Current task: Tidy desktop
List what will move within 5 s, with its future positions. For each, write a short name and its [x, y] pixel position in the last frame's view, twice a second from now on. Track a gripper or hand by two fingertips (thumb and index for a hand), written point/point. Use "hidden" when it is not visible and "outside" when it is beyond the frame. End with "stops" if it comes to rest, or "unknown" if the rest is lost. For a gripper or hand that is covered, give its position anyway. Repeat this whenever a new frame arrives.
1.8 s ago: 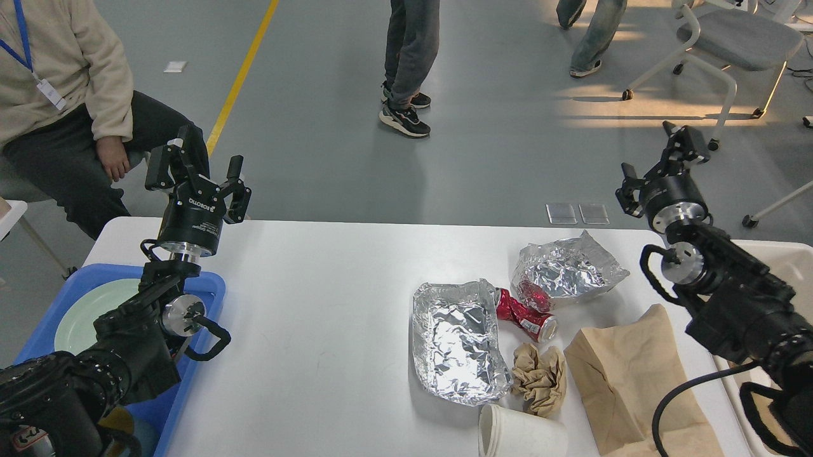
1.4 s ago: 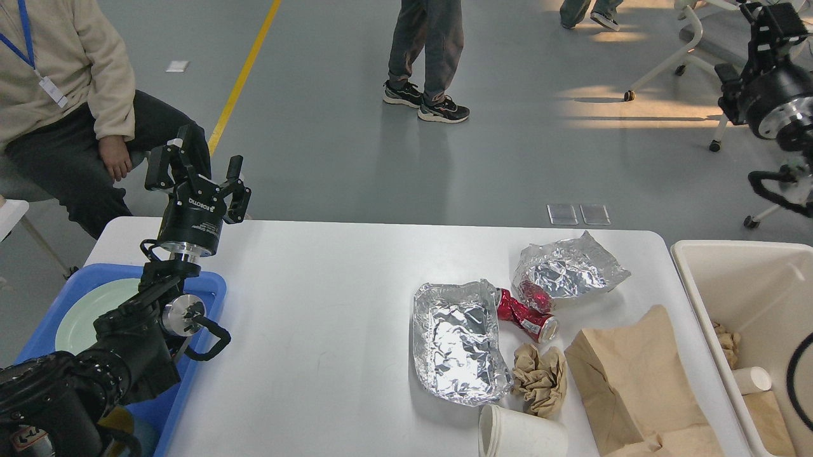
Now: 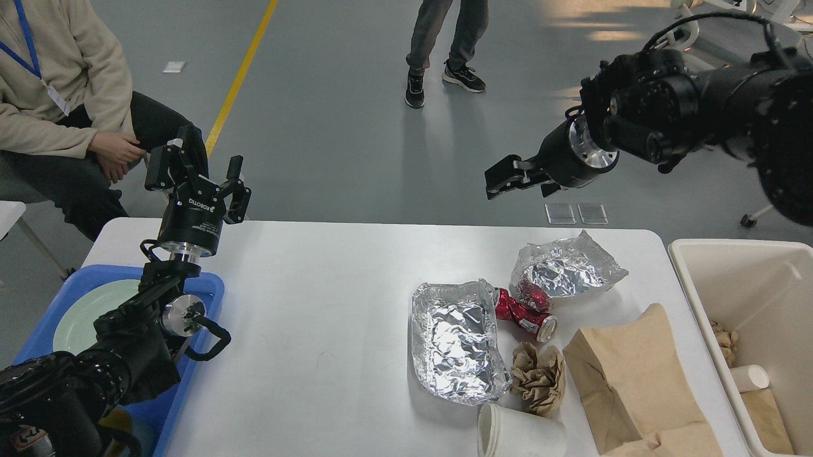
crumpled foil container: [565, 269] [565, 269] [565, 269] [565, 269] [560, 273] [578, 272] [642, 222] [756, 110] [810, 197] [807, 246] [797, 277]
robot's right gripper: [486, 201]/[536, 197] [496, 249]/[540, 241] [502, 282]/[543, 274] [504, 285]/[532, 281] [519, 292]/[520, 292] [519, 287]/[519, 287] [577, 224]/[577, 224] [708, 89]/[708, 89] outside [801, 241]/[801, 241] [762, 261]/[793, 271]

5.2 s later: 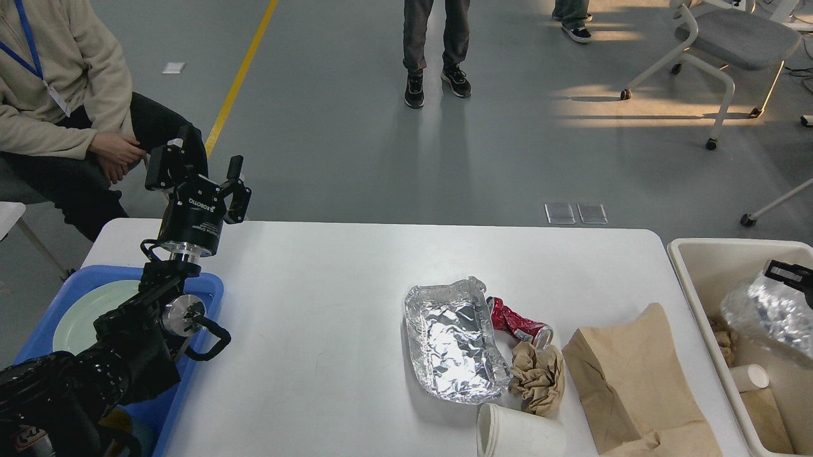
rectangular foil tray: [453, 340] [453, 340] [453, 340] [453, 340] [453, 340] [453, 340] [453, 340] [466, 348] [479, 339] [490, 305] [532, 220]
crushed red can: [520, 322] [520, 322] [520, 322] [520, 322] [520, 322] [520, 322] [520, 322] [517, 322] [531, 319] [549, 315] [549, 315]
crumpled brown paper ball: [537, 378] [537, 378] [537, 378] [537, 378] [537, 378] [537, 378] [537, 378] [558, 378] [569, 378] stops
hand on the right: [102, 166]/[112, 182] [102, 166]/[112, 182] [102, 166]/[112, 182] [101, 166]/[111, 181] [101, 164]/[110, 179] [100, 163]/[109, 177] [35, 70]/[36, 70] [32, 11]/[25, 5] stops
robot's right gripper: [757, 260]/[805, 275] [753, 251]/[807, 270] [696, 159]/[754, 172] [534, 139]/[591, 136] [446, 234]/[496, 222] [443, 291]/[487, 280] [456, 321]/[498, 312] [492, 325]/[492, 325] [496, 328]/[496, 328] [519, 298]/[519, 298] [530, 173]/[530, 173]

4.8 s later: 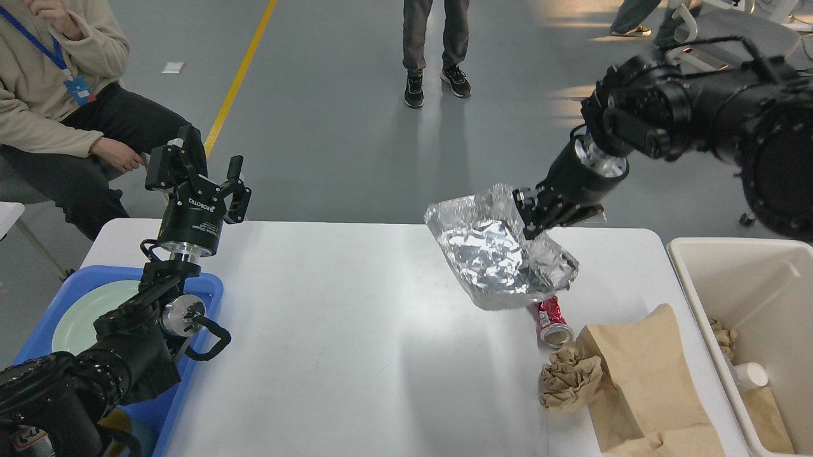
rectangular foil tray: [498, 248] [589, 172] [703, 177] [794, 211] [800, 232] [783, 301] [761, 372] [752, 400] stops
hand on the right: [36, 10]/[28, 3] [36, 10]/[28, 3] [36, 10]/[28, 3] [36, 10]/[28, 3] [36, 10]/[28, 3] [34, 10]/[26, 3] [30, 10]/[23, 4] [32, 93]/[28, 109] [74, 140]/[90, 157] stops
robot's right gripper: [526, 221]/[526, 221] [593, 155]/[593, 155] [779, 177]/[779, 177] outside outside outside outside [771, 203]/outside [582, 156]/[638, 143] [491, 261]/[534, 235] [503, 314]/[543, 292]

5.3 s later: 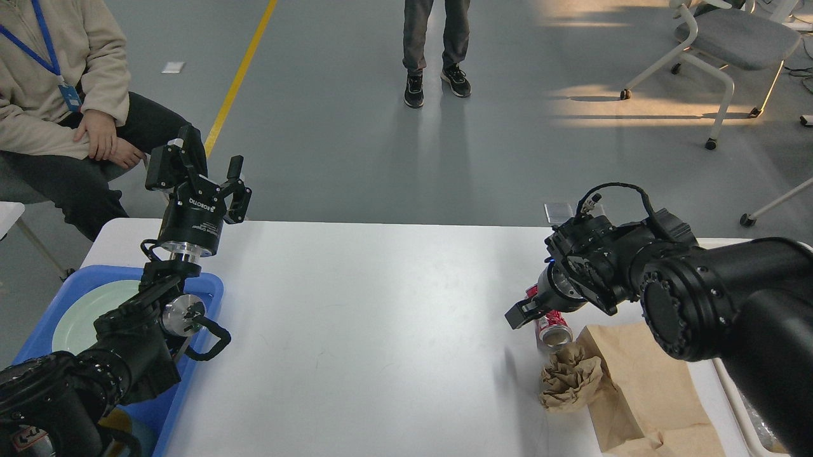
crushed red can: [549, 315] [549, 315] [552, 316] [559, 318] [556, 288] [611, 226] [731, 173] hidden hidden hidden hidden
robot's right gripper: [521, 324]/[561, 303] [534, 338]/[574, 319] [540, 329]/[560, 319] [564, 329]/[564, 329] [549, 297]/[549, 297] [564, 197]/[564, 197] [695, 127]/[695, 127] outside outside [812, 280]/outside [797, 269]/outside

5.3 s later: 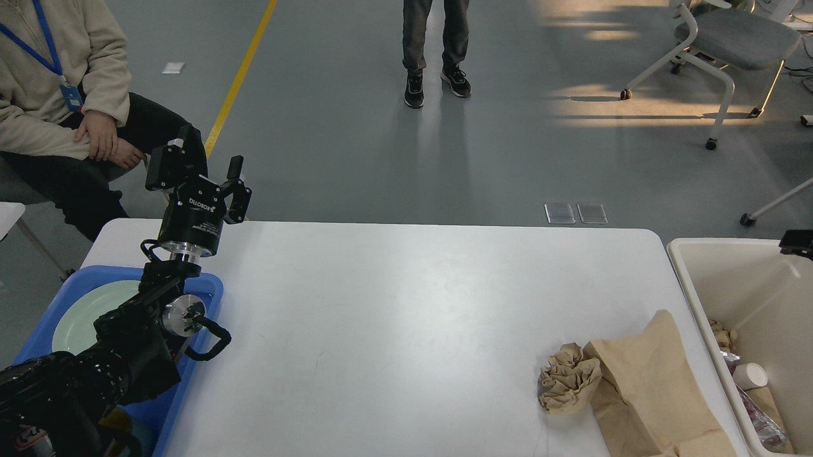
crumpled brown paper ball: [570, 378] [570, 378] [570, 378] [570, 378] [570, 378] [570, 378] [577, 392] [586, 410] stops
brown paper bag: [654, 395] [654, 395] [654, 395] [654, 395] [654, 395] [654, 395] [666, 396] [681, 397] [685, 318] [694, 217] [770, 141]
robot's right gripper: [785, 246]/outside [697, 161]/[762, 164] [525, 167]/[581, 142] [550, 270]/[598, 239] [576, 321]/[622, 292] [587, 371]/[633, 344] [622, 383]/[653, 367] [660, 386]/[660, 386] [642, 318]/[642, 318] [705, 192]/[705, 192] [806, 104]/[806, 104]

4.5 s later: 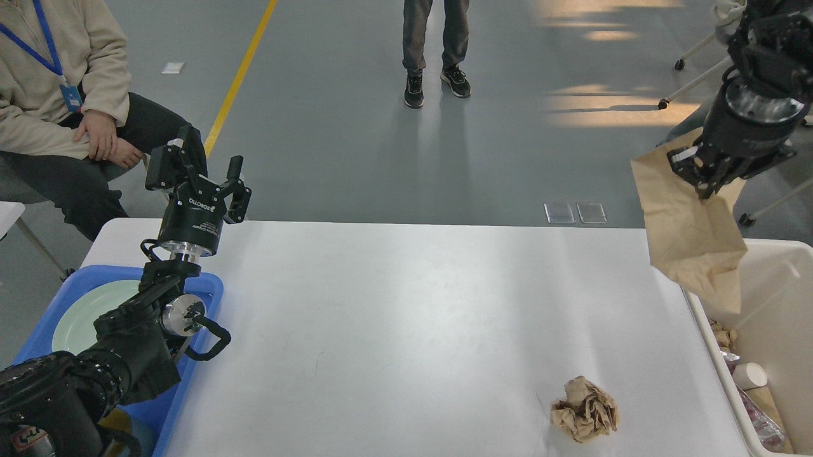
brown paper bag: [692, 220] [769, 140] [807, 192] [803, 258] [751, 377] stops
robot's right gripper: [703, 195]/[703, 195] [803, 105]/[803, 105] outside outside outside [804, 269]/outside [770, 190]/outside [622, 141]/[692, 131] [524, 252]/[579, 225] [522, 340]/[572, 317] [536, 380]/[584, 359]

